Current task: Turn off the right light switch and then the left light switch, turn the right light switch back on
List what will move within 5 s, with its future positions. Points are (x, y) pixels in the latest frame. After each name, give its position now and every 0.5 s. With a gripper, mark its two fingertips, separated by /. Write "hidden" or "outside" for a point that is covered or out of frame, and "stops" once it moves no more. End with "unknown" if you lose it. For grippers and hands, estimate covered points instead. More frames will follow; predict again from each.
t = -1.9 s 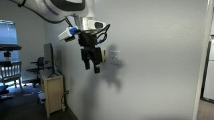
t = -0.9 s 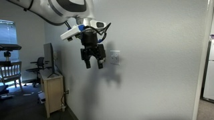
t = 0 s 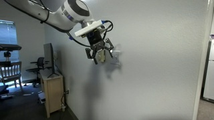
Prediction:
gripper: (112, 58)/(98, 64) (113, 57)/(99, 64) (117, 57)/(106, 63) (113, 57)/(104, 64) (112, 54)/(106, 62) (115, 54)/(109, 61) (115, 52)/(110, 59) (116, 56)/(110, 63) (116, 56)/(110, 63) (116, 58)/(110, 65) (116, 59)/(110, 66)

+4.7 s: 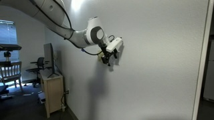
gripper: (116, 59)/(110, 66) (116, 59)/(110, 66) (116, 59)/(110, 66) (116, 59)/(110, 66) (116, 58)/(111, 65) (116, 55)/(111, 62) (116, 55)/(111, 62) (107, 55)/(101, 61) (102, 53)/(96, 59) (112, 54)/(106, 61) (115, 57)/(108, 63)

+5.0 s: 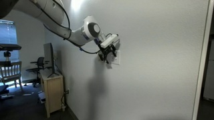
gripper: (115, 57)/(108, 63) (115, 56)/(108, 63) (114, 54)/(108, 61) (113, 56)/(106, 62) (112, 57)/(106, 62) (112, 58)/(105, 64) (112, 58)/(105, 64) (112, 58)/(105, 64) (113, 57)/(106, 63) stops

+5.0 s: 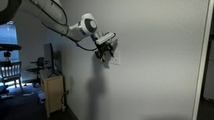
gripper: (112, 56)/(104, 62) (112, 54)/(106, 60) (112, 54)/(106, 60) (111, 58)/(105, 64) (113, 61)/(106, 68) (114, 59)/(108, 67) (114, 58)/(109, 66) stops

